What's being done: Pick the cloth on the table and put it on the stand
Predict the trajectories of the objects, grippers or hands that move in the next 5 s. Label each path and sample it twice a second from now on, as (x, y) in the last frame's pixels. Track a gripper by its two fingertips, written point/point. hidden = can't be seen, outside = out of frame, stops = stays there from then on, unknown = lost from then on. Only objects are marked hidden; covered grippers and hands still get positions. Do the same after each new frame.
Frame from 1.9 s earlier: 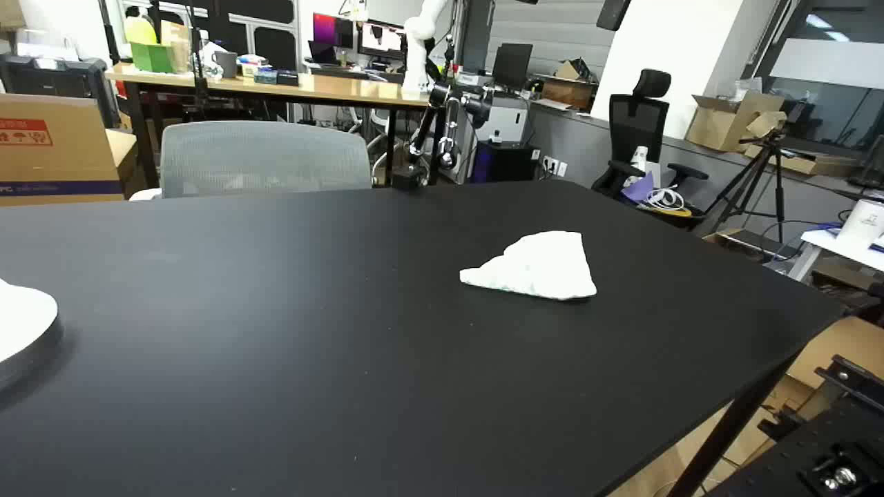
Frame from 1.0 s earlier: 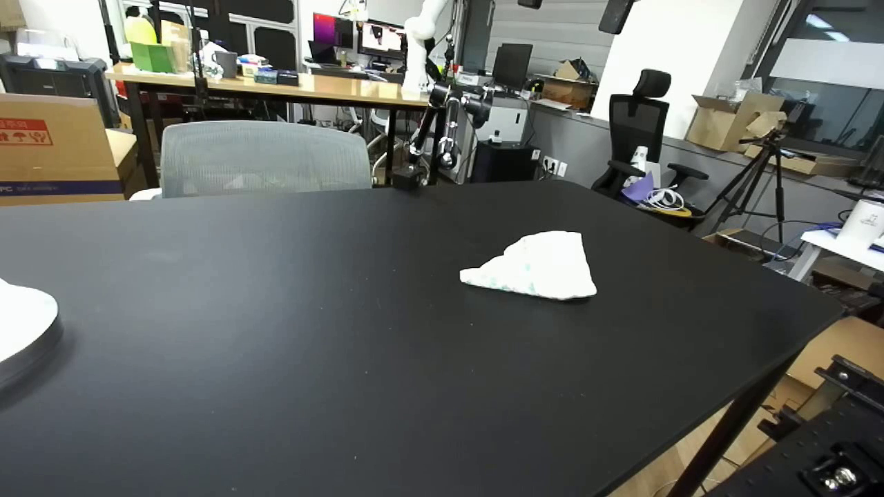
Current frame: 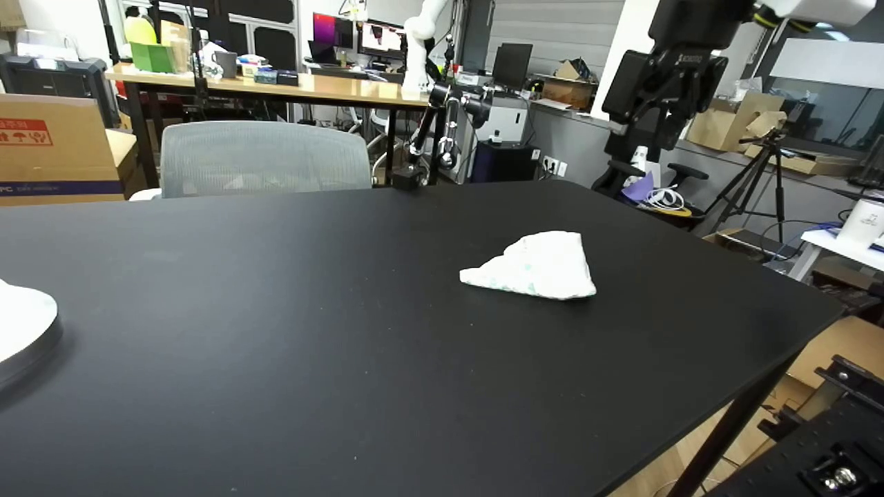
white patterned cloth: (539, 268) (539, 268) (539, 268) (539, 268) (539, 268) (537, 263) (535, 257) (516, 175) (481, 99) (447, 86) (435, 102)
gripper: (662, 145)/(616, 153) (657, 176)/(614, 186) (629, 214)/(587, 222) (596, 218)/(555, 224) (573, 234)/(543, 237) (554, 248)/(546, 248) (546, 225)/(545, 225) (527, 132)/(526, 132) (480, 52)/(479, 51) (441, 38)/(440, 38) (441, 78)/(440, 77)

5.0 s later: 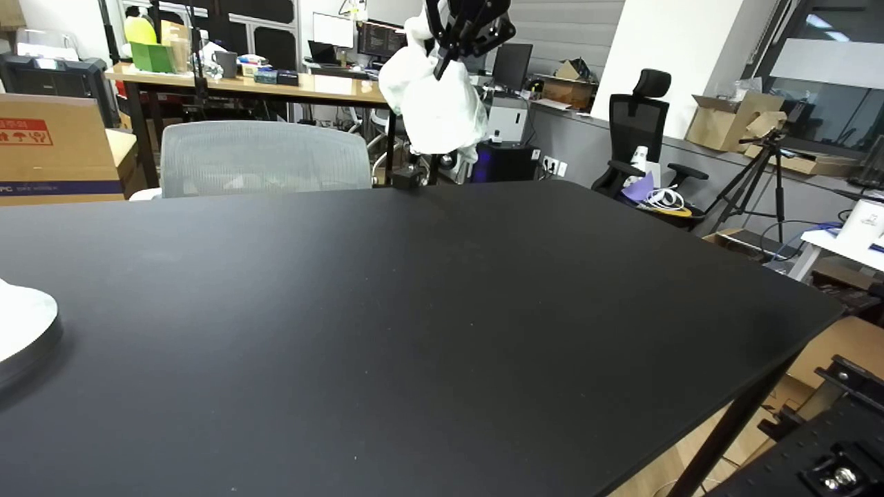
white patterned cloth: (435, 102) (446, 115) (467, 120) (459, 121) (452, 121) (453, 129) (460, 144) (479, 244) stops
gripper: (441, 78)/(440, 77) (461, 97)/(460, 96) (485, 96)/(483, 95) (466, 100)/(464, 99) (449, 108)/(447, 108) (454, 118)/(431, 111) (469, 89)/(421, 75) (480, 73)/(428, 63) (506, 119)/(458, 115) (529, 154)/(486, 155) (525, 163)/(485, 168)

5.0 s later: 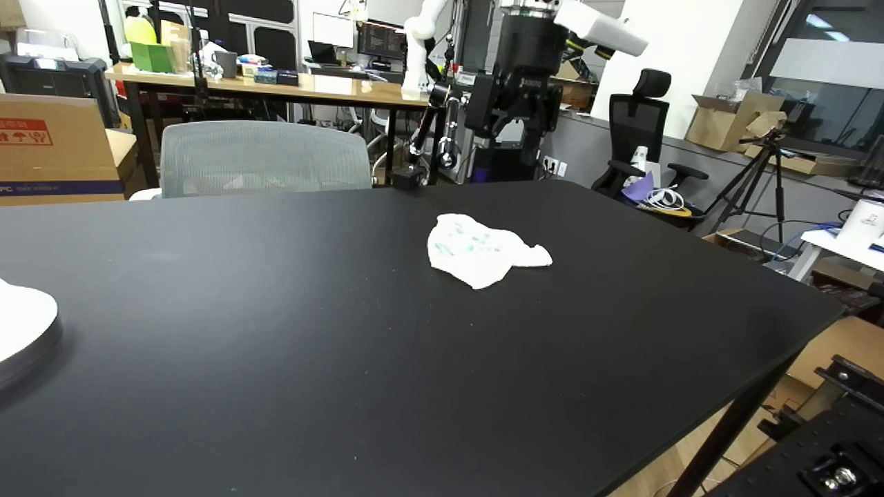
white patterned cloth: (481, 251) (481, 251) (481, 251) (481, 251) (481, 250) (481, 245) (490, 219) (496, 171) (475, 133) (454, 95) (448, 98)
gripper: (525, 163)/(485, 168) (532, 194)/(501, 211) (535, 212)/(505, 230) (529, 248)/(502, 268) (509, 250)/(490, 266) (498, 253)/(493, 257) (509, 206)/(508, 207) (511, 128)/(510, 128) (478, 56)/(476, 56) outside (464, 64)/(462, 64)

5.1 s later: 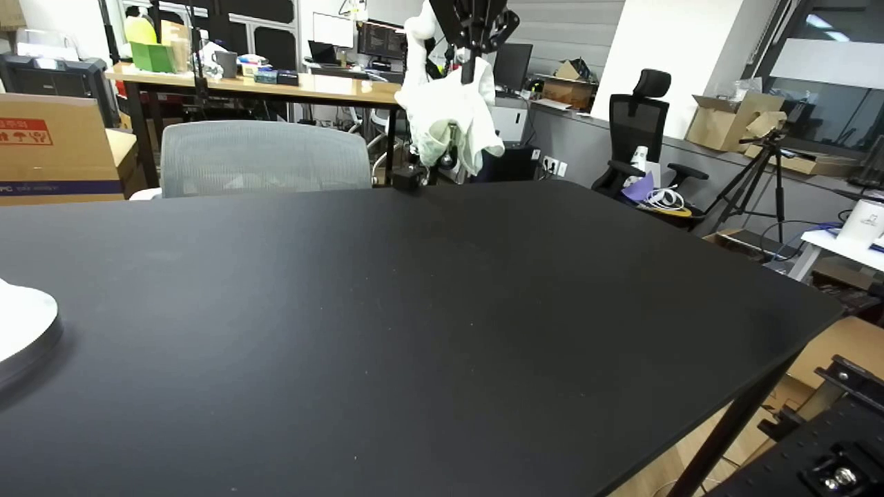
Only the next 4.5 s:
white patterned cloth: (452, 116) (450, 138) (441, 134) (448, 124) (454, 119) (453, 136) (451, 142) stops
gripper: (470, 85)/(469, 85) (469, 117)/(467, 117) (446, 108)/(445, 108) (454, 87)/(452, 86) (476, 91)/(474, 91) (479, 117)/(477, 117) (490, 121)/(469, 117) (504, 88)/(460, 76) (508, 65)/(464, 47) (495, 64)/(462, 58)

